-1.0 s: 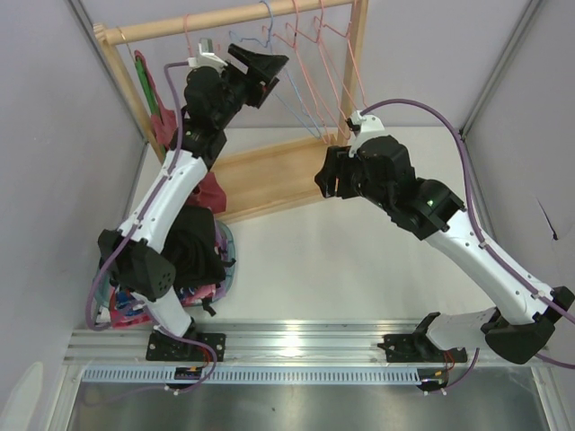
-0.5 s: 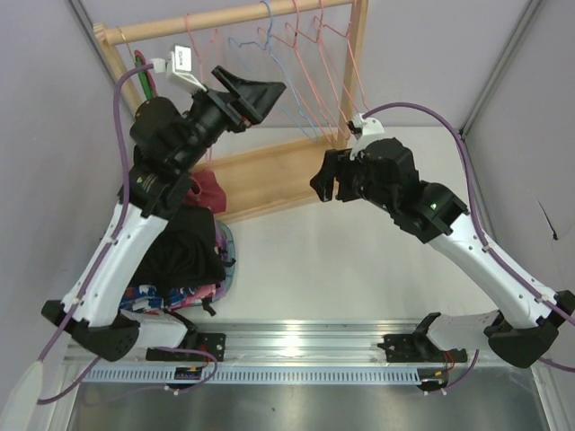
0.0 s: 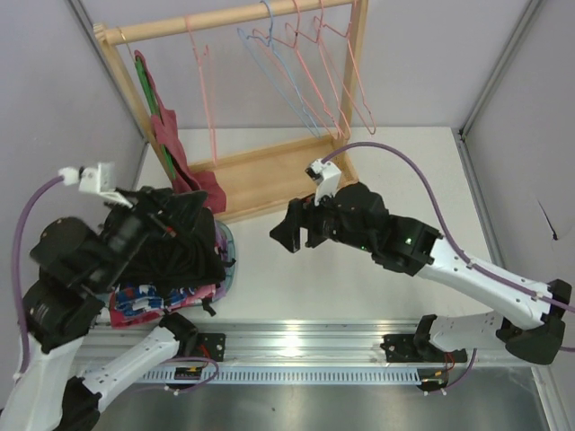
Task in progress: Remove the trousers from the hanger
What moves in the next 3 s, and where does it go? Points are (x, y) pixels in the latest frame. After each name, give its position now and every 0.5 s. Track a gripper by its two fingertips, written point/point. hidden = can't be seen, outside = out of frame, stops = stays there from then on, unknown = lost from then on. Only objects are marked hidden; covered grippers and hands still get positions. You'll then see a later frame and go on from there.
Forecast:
robot's left gripper: (175, 188)/(207, 191) (138, 240)/(167, 226) (133, 218)/(168, 216) (157, 185)/(194, 185) (180, 200)/(212, 199) (178, 225)/(206, 225) (187, 232)/(213, 231)
robot's right gripper: (271, 232)/(294, 220) (258, 254)/(282, 247) (287, 219)/(315, 216) (371, 179)/(407, 184) (405, 188)/(439, 198) (407, 219)/(437, 230) (410, 226)/(438, 238)

